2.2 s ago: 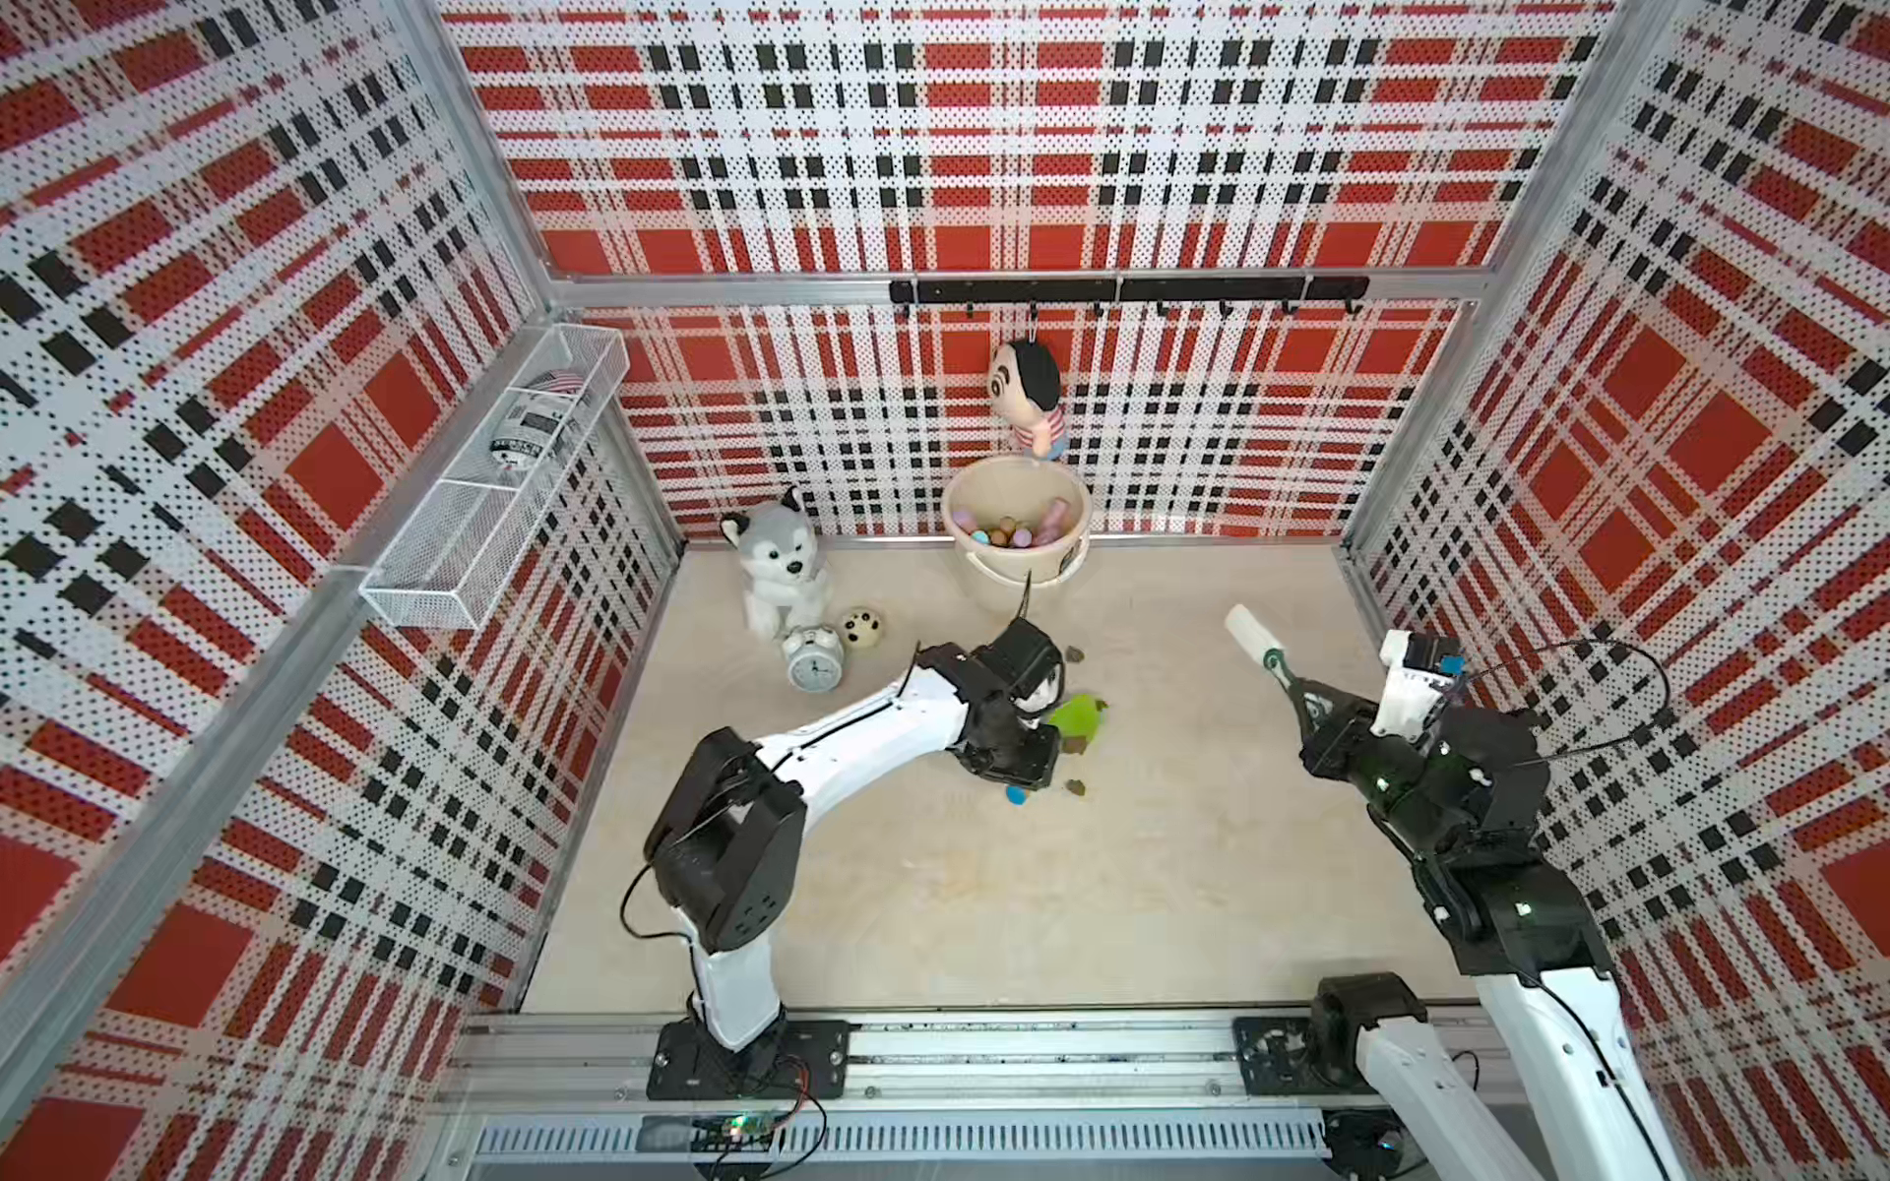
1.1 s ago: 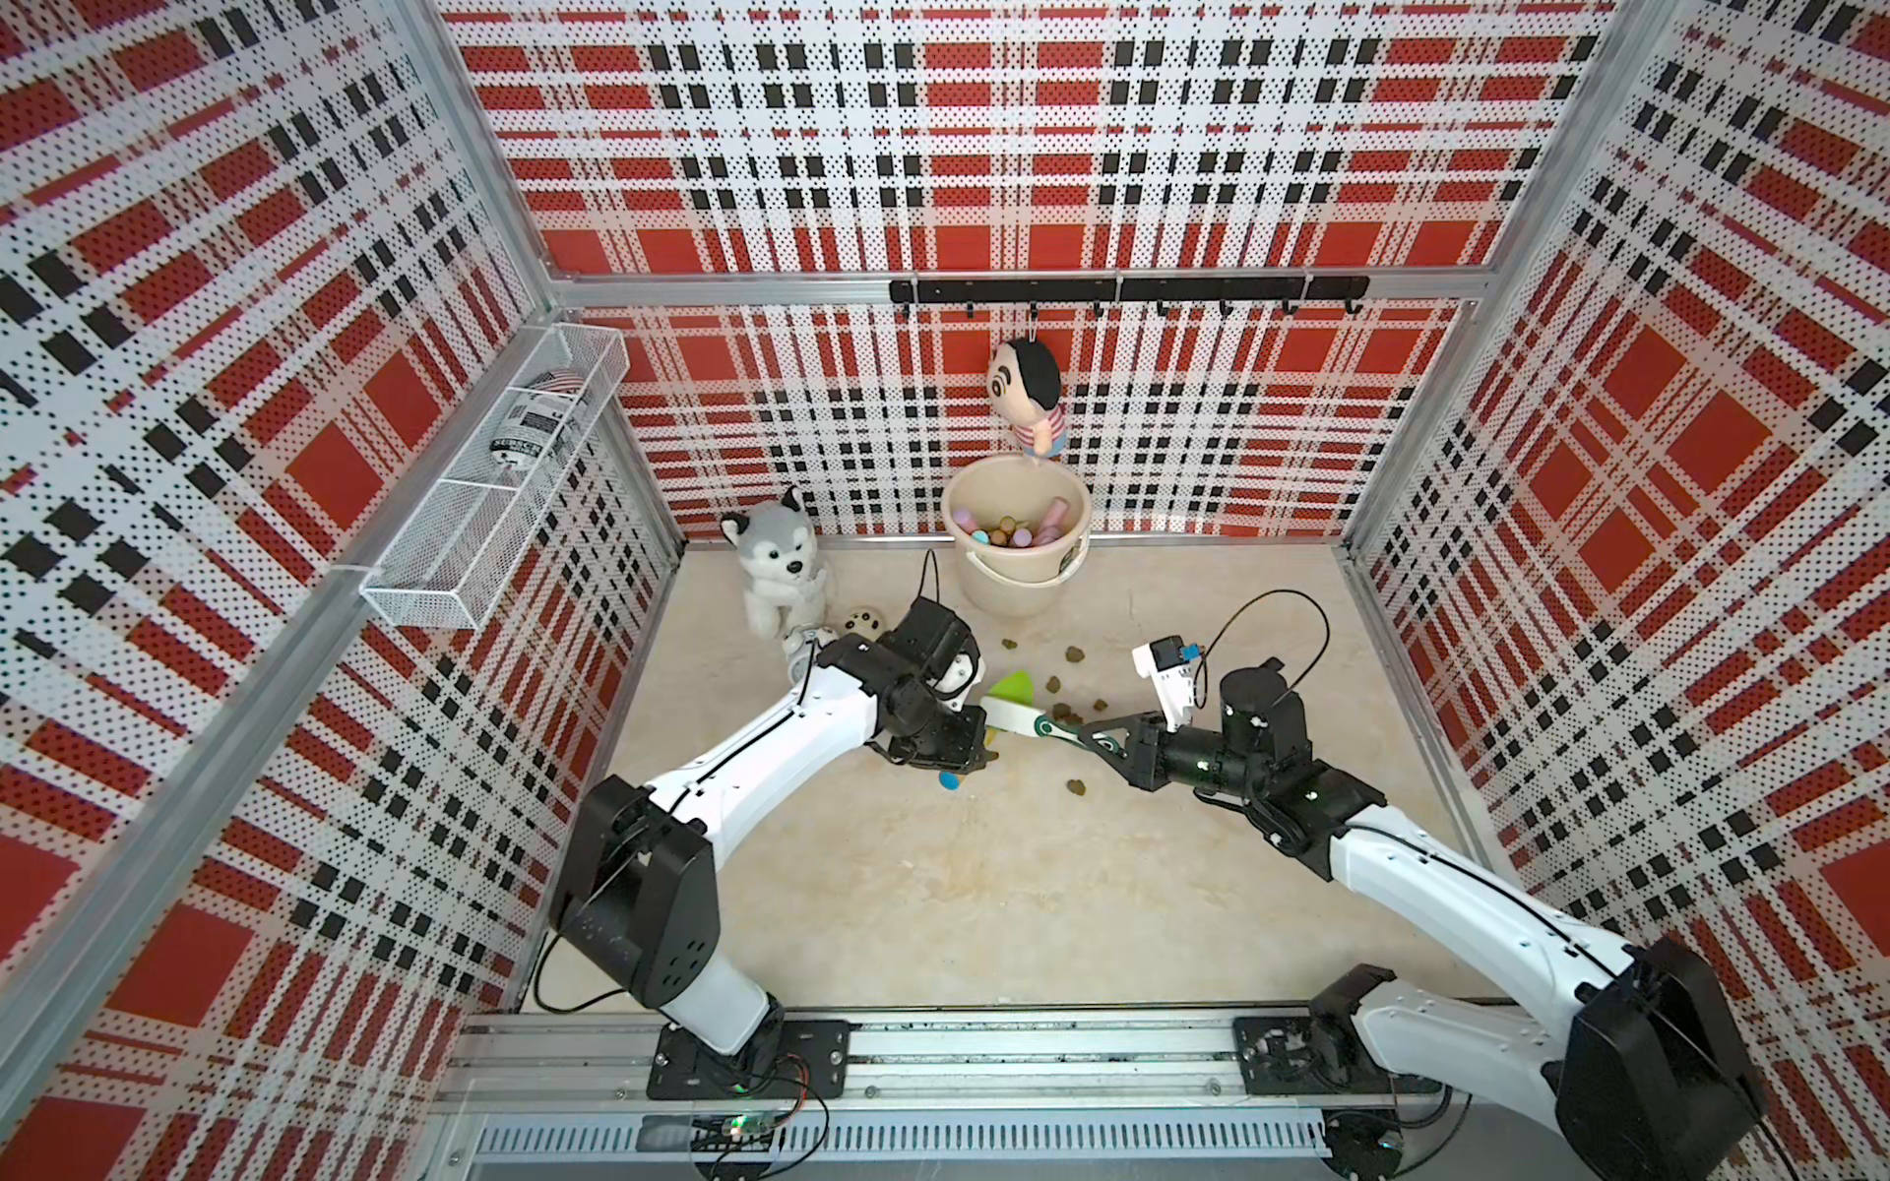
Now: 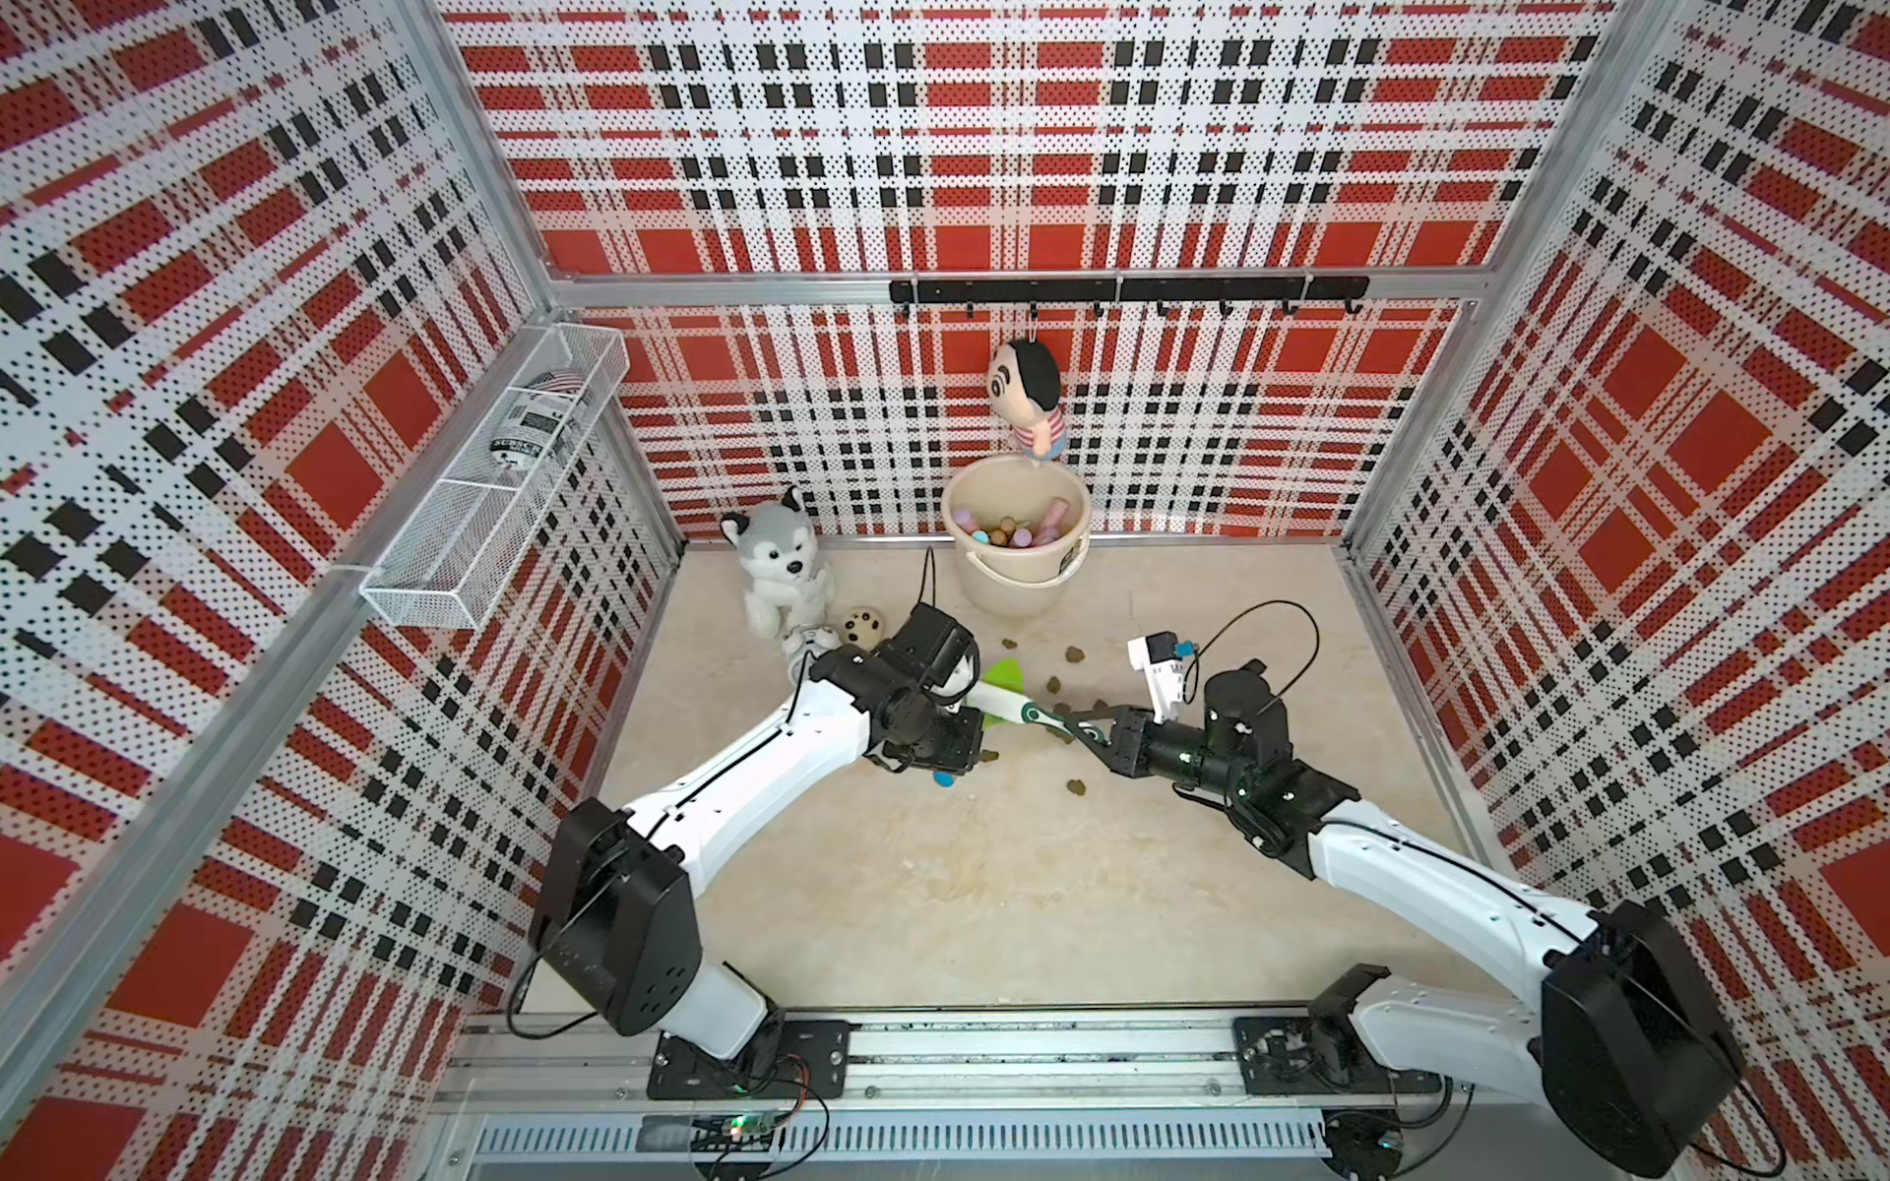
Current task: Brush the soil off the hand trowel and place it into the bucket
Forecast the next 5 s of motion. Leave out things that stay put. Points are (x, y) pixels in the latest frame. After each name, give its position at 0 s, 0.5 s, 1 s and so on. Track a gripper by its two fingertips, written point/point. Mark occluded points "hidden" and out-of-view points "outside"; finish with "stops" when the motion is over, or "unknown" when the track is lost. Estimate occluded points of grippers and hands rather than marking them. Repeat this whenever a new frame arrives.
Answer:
green hand trowel with yellow and blue handle: (983, 715) (990, 705) (997, 696) (1000, 696) (1002, 698) (1004, 700) (1010, 696) (1016, 692) (1025, 659) (1031, 621) (1045, 565)
white brush with green handle: (1025, 712) (1050, 716) (1076, 720) (1079, 725) (1077, 730) (1075, 735) (1097, 682) (1101, 622) (1055, 684) (1149, 621) (1194, 613)
robot's left gripper: (959, 757)/(977, 760) (958, 751)/(976, 754) (964, 740)/(983, 743) (986, 748)/(1005, 753) (983, 750)/(1002, 754) (977, 750)/(996, 755) (987, 754)/(1006, 758) (982, 744)/(1001, 749) (993, 722)/(1012, 727) (997, 718)/(1017, 722) (1025, 591)/(1039, 584)
robot's right gripper: (1066, 722)/(1072, 722) (1123, 686)/(1129, 687) (1118, 723)/(1126, 714) (1076, 767)/(1076, 756) (1119, 721)/(1119, 711) (1106, 778)/(1105, 768) (1108, 746)/(1108, 736) (1125, 660)/(1135, 650) (1094, 706)/(1099, 702) (1186, 638)/(1194, 639) (1221, 667)/(1229, 668)

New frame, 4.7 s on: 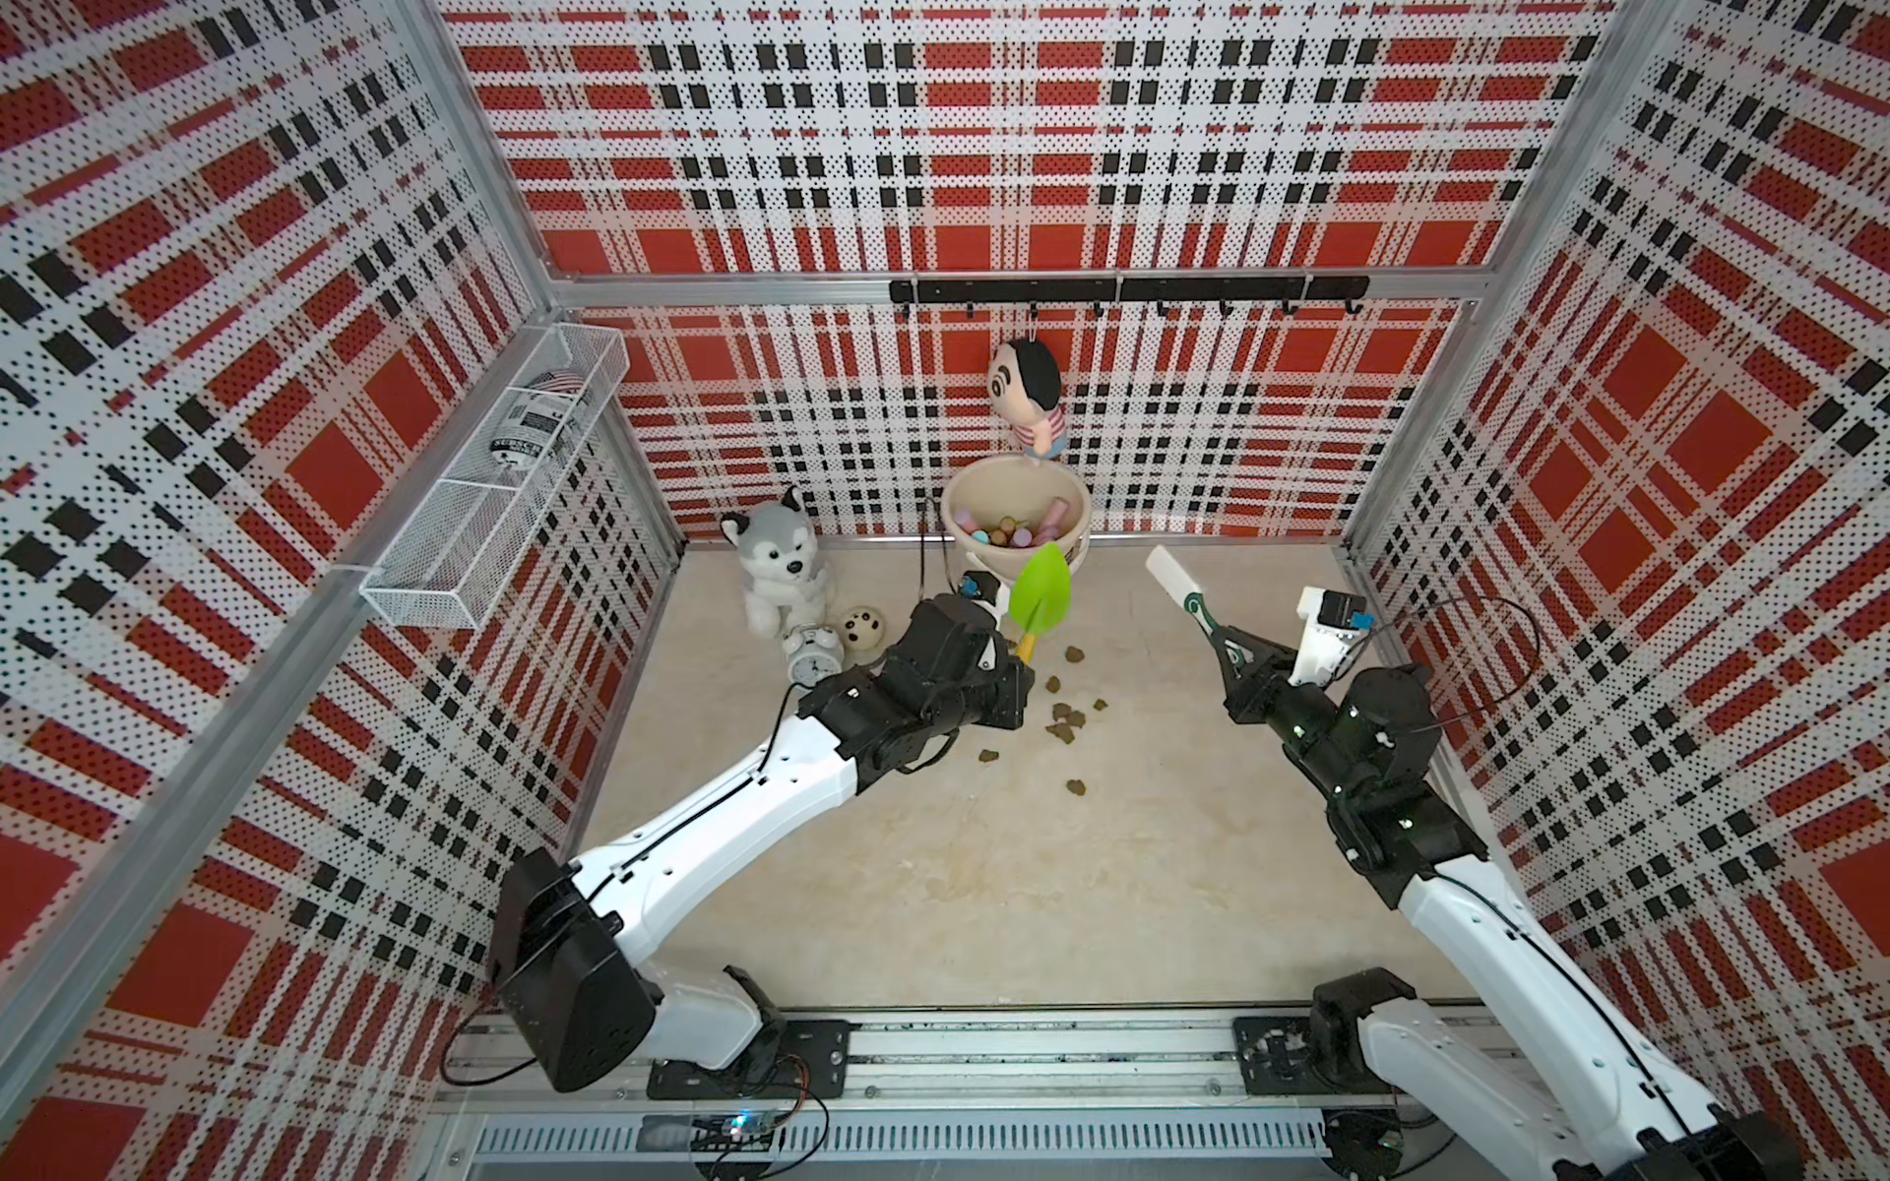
green hand trowel with yellow and blue handle: (1034, 605) (1053, 539) (1067, 516) (1043, 495) (1032, 507) (1012, 523) (999, 531) stops
white brush with green handle: (1187, 596) (1199, 623) (1209, 634) (1218, 630) (1229, 631) (1227, 634) (1216, 635) (1205, 653) (1194, 684) (1179, 702) (1178, 703)
robot's left gripper: (1009, 675)/(1028, 677) (1057, 578)/(1065, 565) (1086, 539)/(1083, 522) (1064, 517)/(1059, 500) (1068, 504)/(1059, 472) (1040, 506)/(1035, 452) (989, 495)/(995, 440) (888, 468)/(931, 429) (722, 621)/(774, 580) (697, 650)/(758, 613) (642, 696)/(709, 649)
robot's right gripper: (1215, 633)/(1224, 633) (1228, 667)/(1236, 668) (1234, 673)/(1243, 674) (1243, 670)/(1252, 671) (1258, 674)/(1267, 675) (1256, 676)/(1266, 677) (1246, 676)/(1255, 677) (1209, 669)/(1218, 671) (1206, 697)/(1216, 695) (1163, 738)/(1189, 724) (1230, 663)/(1298, 672)

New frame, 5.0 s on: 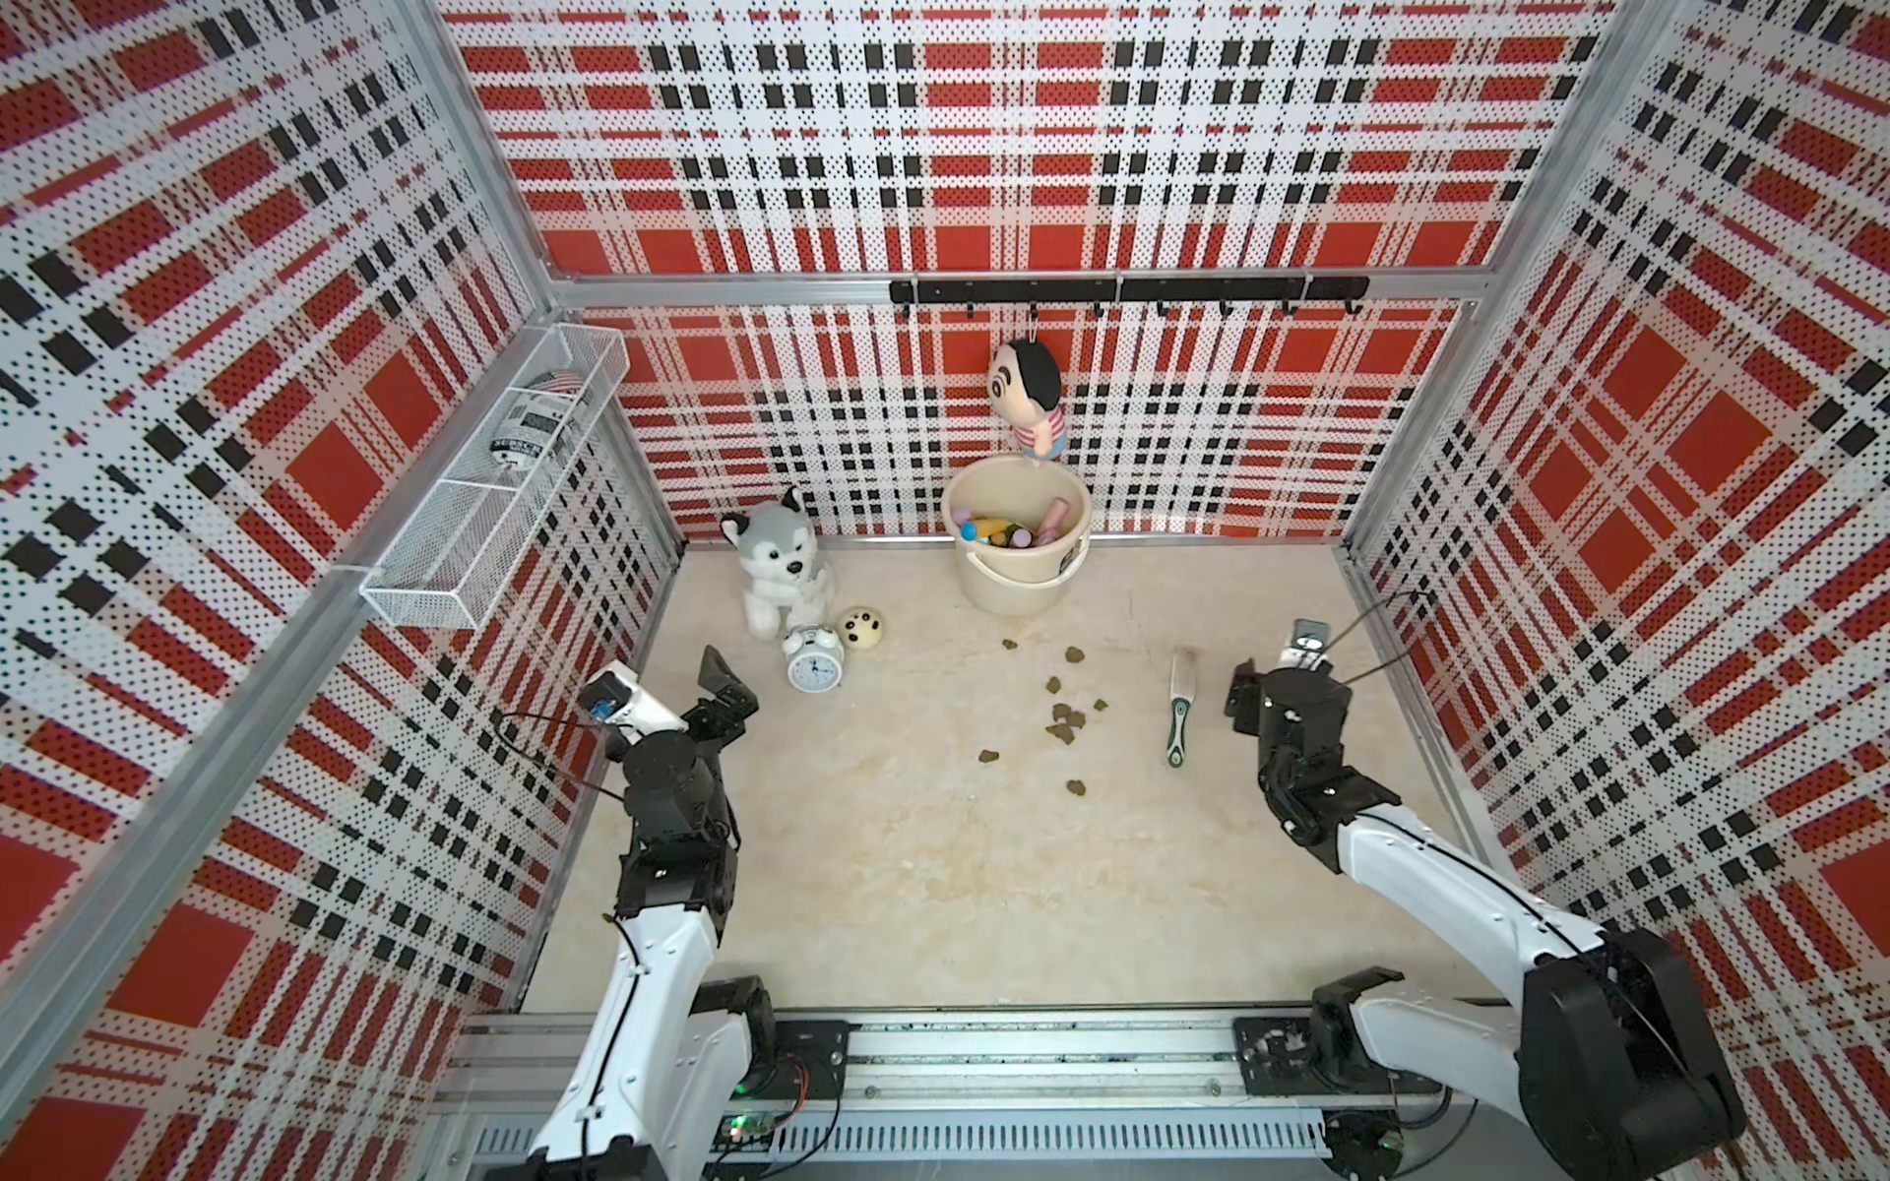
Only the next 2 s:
robot's left gripper: (642, 698)/(709, 652) (705, 730)/(780, 704) (695, 717)/(764, 691) (717, 702)/(790, 687) (724, 695)/(798, 682)

